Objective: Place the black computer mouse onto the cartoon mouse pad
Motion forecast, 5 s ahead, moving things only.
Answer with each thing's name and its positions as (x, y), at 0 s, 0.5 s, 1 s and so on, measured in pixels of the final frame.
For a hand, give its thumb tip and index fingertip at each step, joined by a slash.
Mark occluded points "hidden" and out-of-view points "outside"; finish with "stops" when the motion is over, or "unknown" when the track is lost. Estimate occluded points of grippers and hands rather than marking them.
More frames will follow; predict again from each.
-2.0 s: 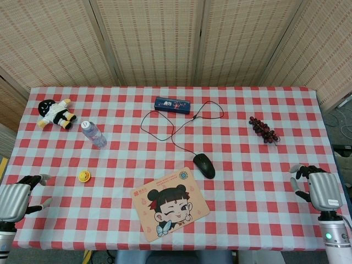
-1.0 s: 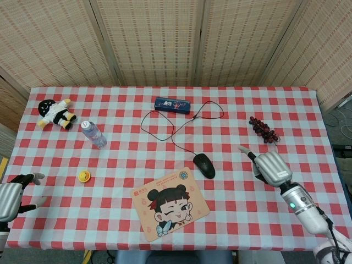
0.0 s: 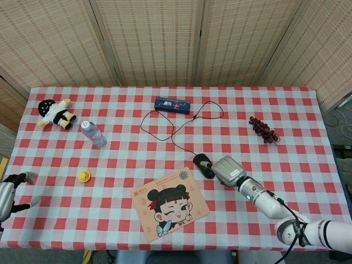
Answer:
black computer mouse: (204, 166) (204, 166) (204, 166) (207, 164) (219, 158) (225, 156) (227, 155) (227, 155) (227, 155) (217, 157) (209, 158)
left robot hand: (40, 197)/(37, 175) (36, 195)/(32, 174) (32, 194)/(28, 173) (31, 194)/(26, 173) (32, 194)/(27, 173) (35, 195)/(31, 174) (37, 195)/(34, 174) (38, 195)/(35, 174) (37, 195)/(34, 174) stops
right robot hand: (217, 174)/(201, 163) (211, 175)/(198, 167) (208, 175)/(198, 167) (210, 173)/(200, 165) (221, 169)/(210, 160) (233, 168)/(221, 155) (251, 164)/(239, 153) (255, 164)/(244, 154) (247, 165)/(238, 155) (237, 169)/(227, 161) (225, 173)/(214, 164)

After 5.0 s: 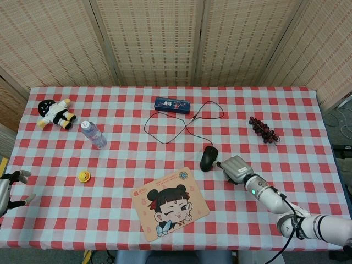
black computer mouse: (209, 158) (207, 158) (207, 158) (207, 158) (207, 158) (208, 159) (208, 160) (205, 160) (194, 165) (183, 175) (174, 186)
left robot hand: (35, 194)/(31, 174) (34, 194)/(30, 174) (34, 194)/(29, 173) (32, 194)/(27, 173) (31, 194)/(26, 173) (31, 194)/(26, 173) (31, 194)/(25, 173) (30, 195)/(25, 174) (29, 200)/(25, 179) (27, 205)/(24, 184) (25, 209)/(21, 187)
right robot hand: (225, 173)/(214, 164) (222, 171)/(208, 162) (220, 166)/(206, 153) (216, 164)/(201, 149) (213, 164)/(198, 147) (212, 165)/(198, 150) (213, 165)/(200, 151) (210, 165)/(196, 151) (199, 170)/(184, 156) (187, 180)/(171, 170) (180, 191)/(162, 184)

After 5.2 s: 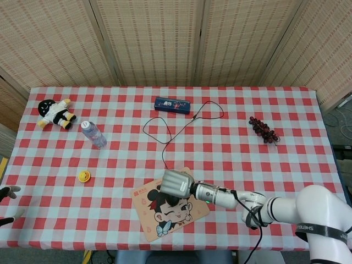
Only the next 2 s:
black computer mouse: (171, 191) (166, 197) stops
right robot hand: (177, 195)/(159, 190) (172, 201)/(152, 196) (173, 197)/(146, 190) (190, 184)/(171, 174) (209, 173)/(197, 161)

